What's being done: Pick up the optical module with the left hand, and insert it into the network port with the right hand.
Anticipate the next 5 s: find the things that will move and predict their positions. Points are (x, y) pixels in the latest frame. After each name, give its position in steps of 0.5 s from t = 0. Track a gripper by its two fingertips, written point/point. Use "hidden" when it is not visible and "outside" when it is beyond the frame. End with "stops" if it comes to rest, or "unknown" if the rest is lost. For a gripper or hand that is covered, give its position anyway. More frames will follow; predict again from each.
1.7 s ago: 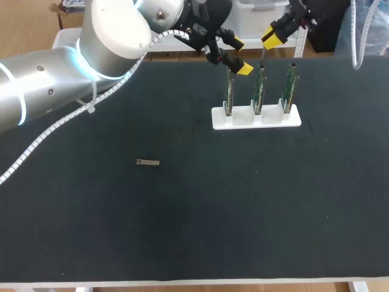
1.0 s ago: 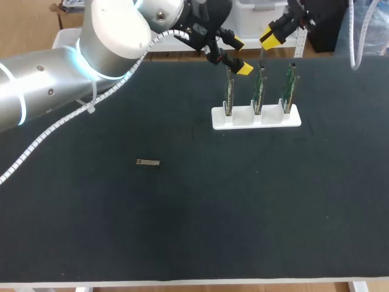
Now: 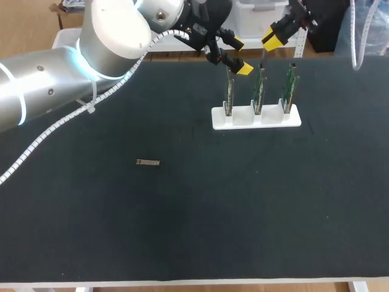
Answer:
robot's right gripper: (265, 47)/(263, 44) (264, 47)/(263, 44) (265, 48)/(264, 46) (264, 47)/(262, 44) (265, 48)/(263, 45) (265, 49)/(263, 46) (264, 50)/(262, 47) (263, 52)/(262, 49) (263, 54)/(261, 51) stops

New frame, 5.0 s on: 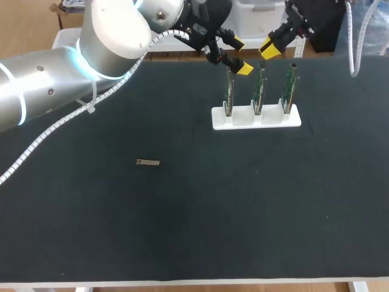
robot's right gripper: (263, 55)/(262, 53) (266, 60)/(259, 46) (269, 58)/(261, 40) (275, 49)/(270, 40) (273, 43)/(273, 43) (268, 44)/(268, 43) (262, 44)/(262, 44) (259, 46)/(259, 46) (261, 48)/(261, 48) (259, 50)/(259, 49) (261, 51)/(261, 51)

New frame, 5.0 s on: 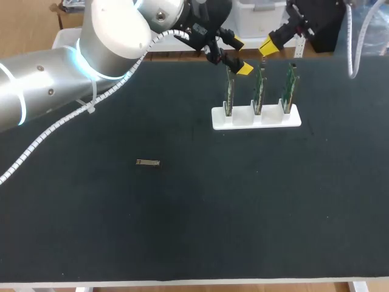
robot's right gripper: (261, 51)/(261, 51) (261, 52)/(261, 52) (260, 55)/(260, 55) (260, 58)/(260, 58) (261, 59)/(261, 59) (260, 59)/(260, 59) (261, 60)/(260, 60) (261, 61)/(261, 61) (260, 60)/(260, 60) (263, 50)/(263, 50) (279, 43)/(279, 43)

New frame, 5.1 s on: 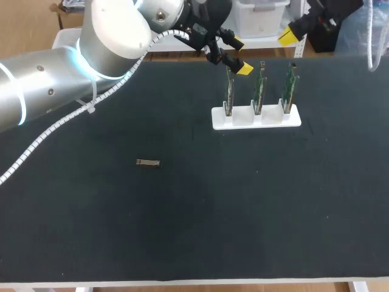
robot's left gripper: (242, 48)/(249, 70) (242, 48)/(249, 70) (242, 48)/(249, 70) (242, 48)/(249, 70) (242, 48)/(249, 70) (242, 48)/(249, 70) (242, 48)/(249, 70) (238, 44)/(245, 67) (220, 38)/(219, 64) (195, 68)/(196, 91) (177, 100)/(179, 126)
robot's right gripper: (280, 43)/(280, 42) (291, 43)/(291, 43) (304, 47)/(304, 47) (313, 49)/(313, 49) (320, 50)/(319, 50) (320, 51)/(320, 50) (321, 53)/(316, 48) (325, 60)/(313, 42) stops

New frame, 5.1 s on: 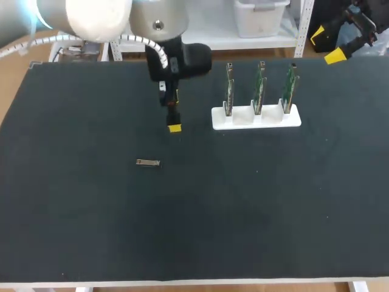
robot's left gripper: (174, 101)/(176, 128) (161, 116)/(161, 142) (149, 130)/(148, 154) (151, 148)/(153, 171) (143, 153)/(142, 176) (144, 150)/(143, 173) (141, 150)/(141, 173) (146, 148)/(145, 171) (149, 148)/(150, 172) (148, 149)/(150, 173) (155, 148)/(154, 173)

